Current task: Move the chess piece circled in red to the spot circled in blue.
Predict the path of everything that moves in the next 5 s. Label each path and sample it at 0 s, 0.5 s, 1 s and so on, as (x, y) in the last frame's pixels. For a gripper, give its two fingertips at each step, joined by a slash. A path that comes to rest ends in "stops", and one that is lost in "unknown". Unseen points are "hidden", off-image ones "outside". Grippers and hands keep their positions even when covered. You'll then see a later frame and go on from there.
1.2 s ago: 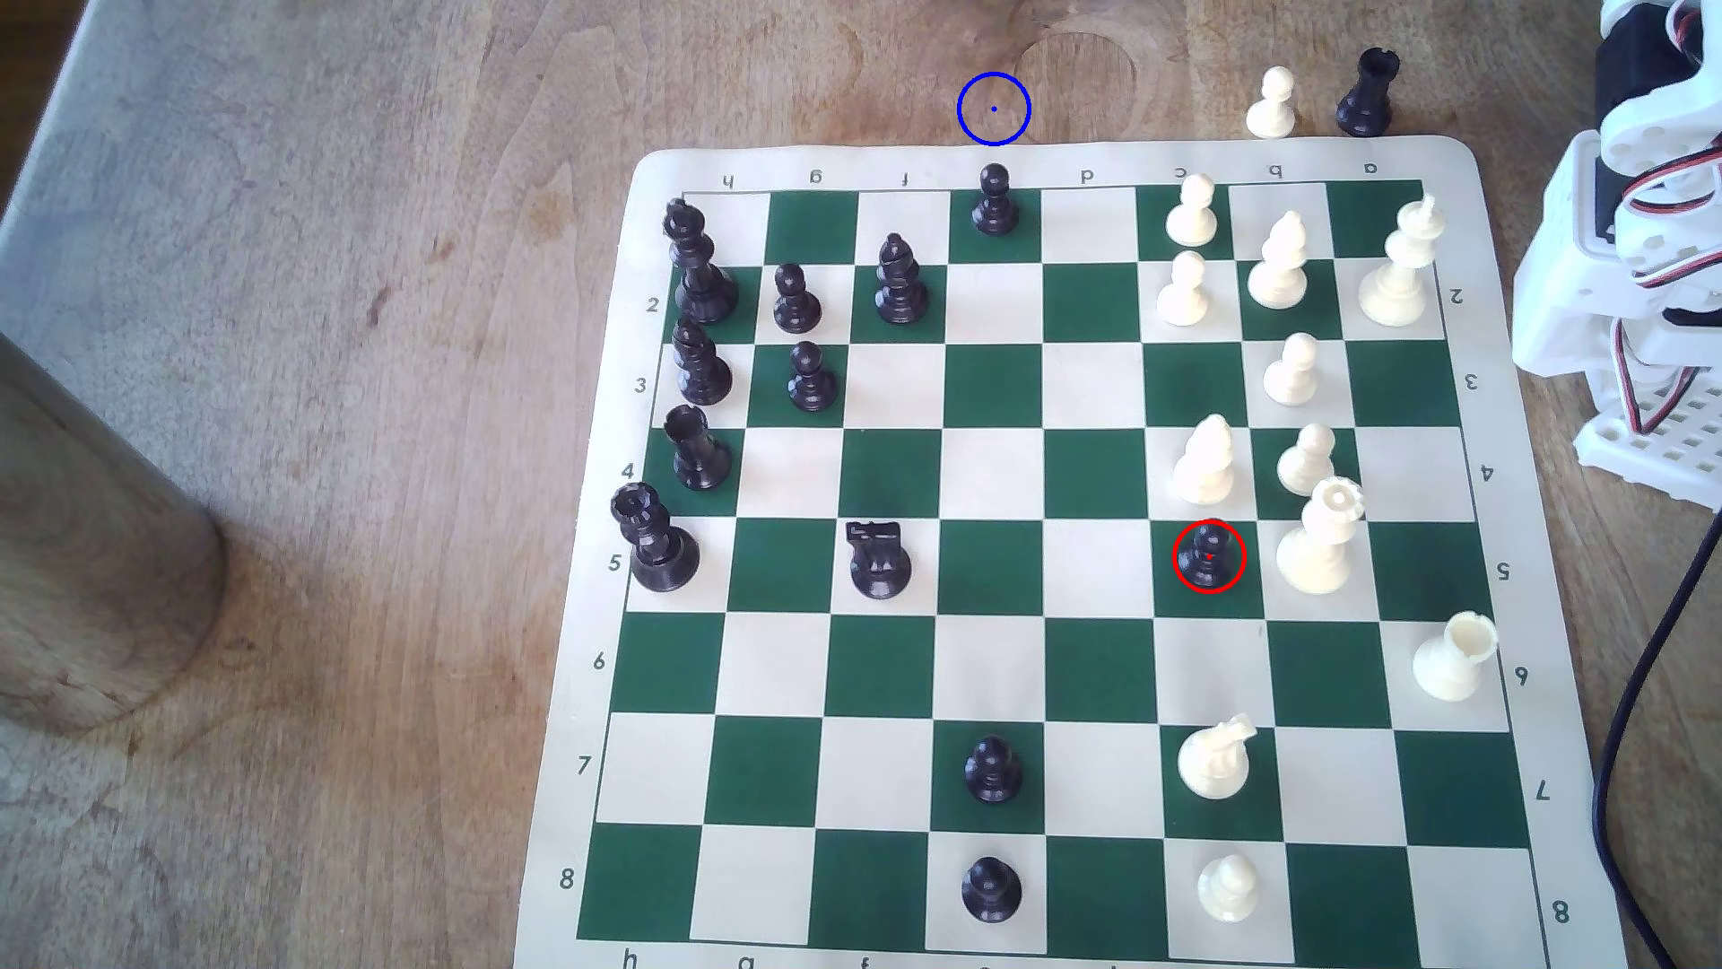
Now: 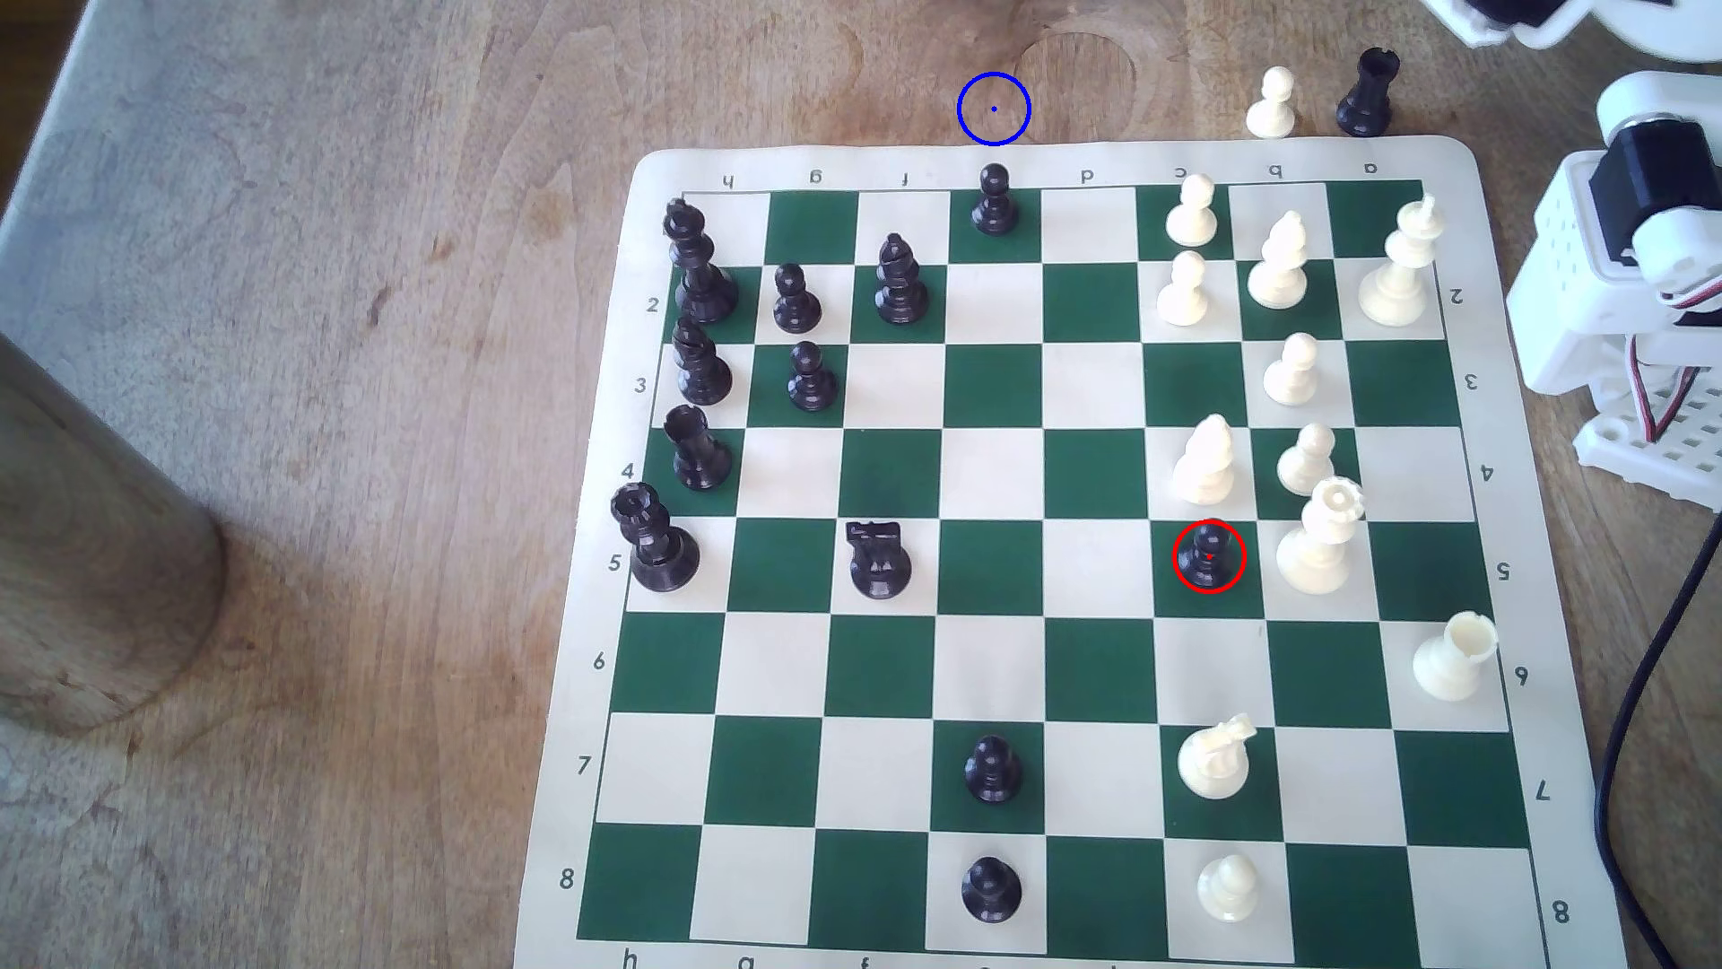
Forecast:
black pawn: (1208, 557) (1208, 557) (1208, 557) (1208, 557) (1208, 557) (1208, 557) (1208, 557) (1208, 557) (1208, 554) (1168, 467) (1068, 261)
gripper: outside (1256, 237)/(1261, 248) (1293, 379)/(1300, 392) (1280, 438)/(1294, 464) (1222, 489)/(1233, 513) (1228, 525)/(1238, 546) (1212, 540)/(1223, 565) (1209, 548)/(1222, 577) (1182, 534)/(1192, 560) (1160, 519)/(1165, 533) (1070, 226)/(1069, 239)

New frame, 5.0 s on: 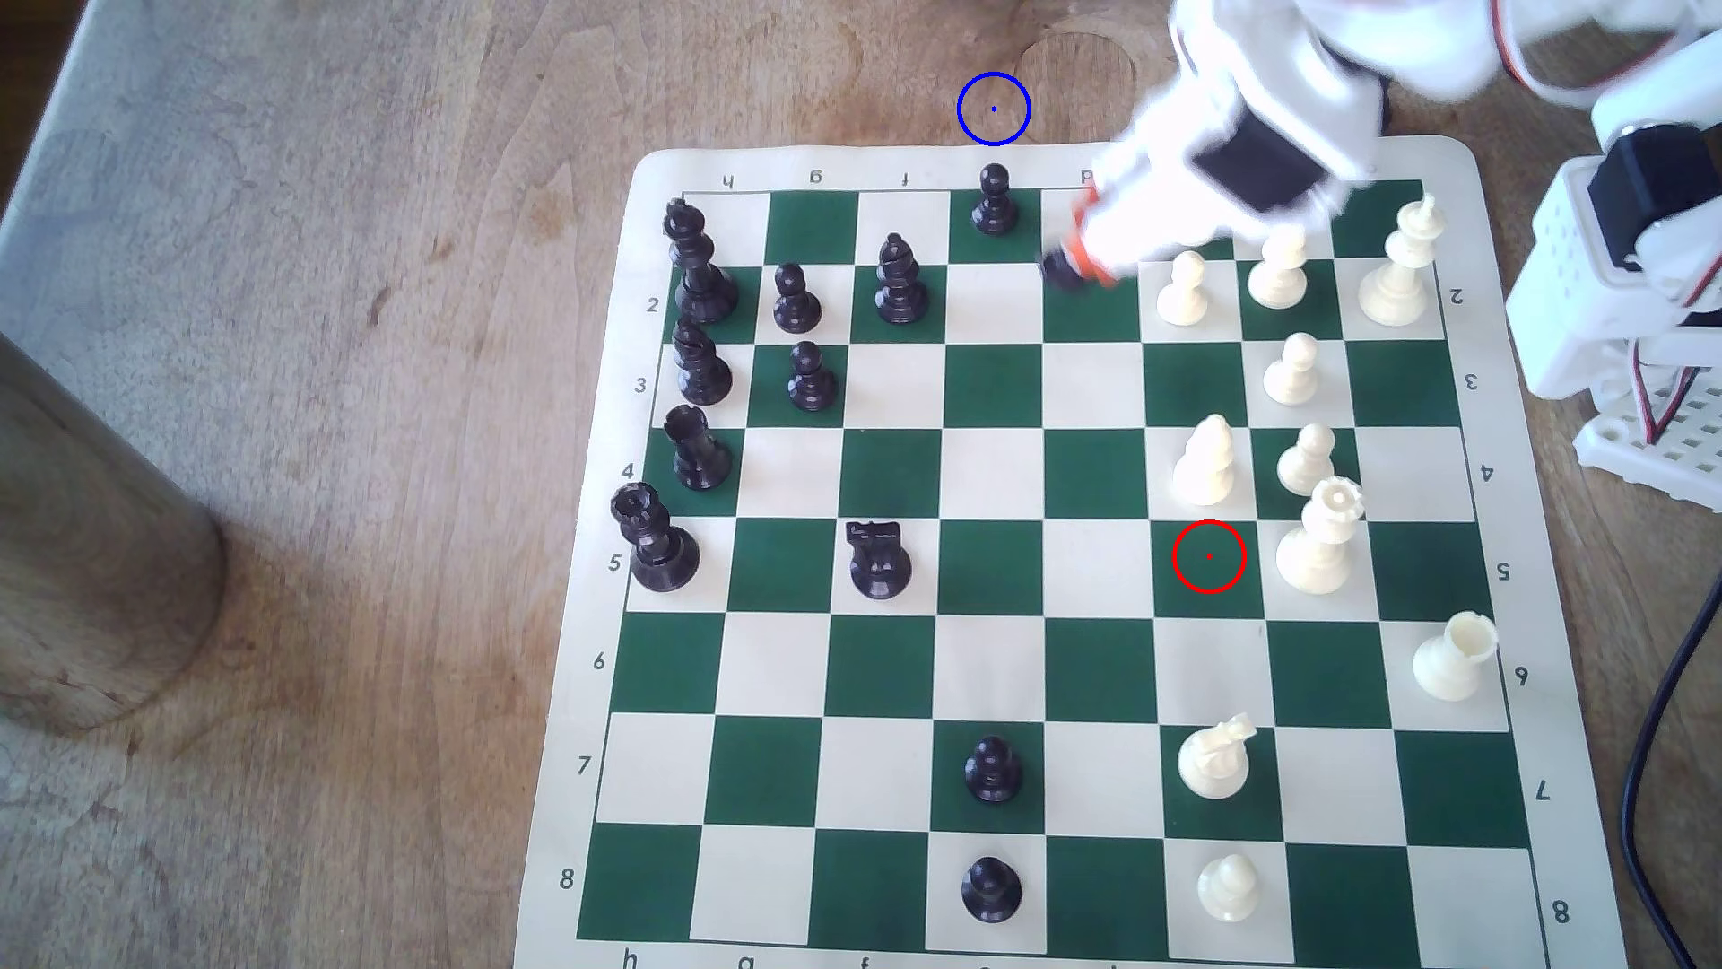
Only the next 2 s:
black pawn: (1068, 261) (1036, 16) (1009, 78) (998, 100) (1001, 108)
gripper: (1070, 226)/(1069, 239) outside (1004, 49)/(997, 58) (990, 77)/(983, 86) (996, 92)/(989, 101)

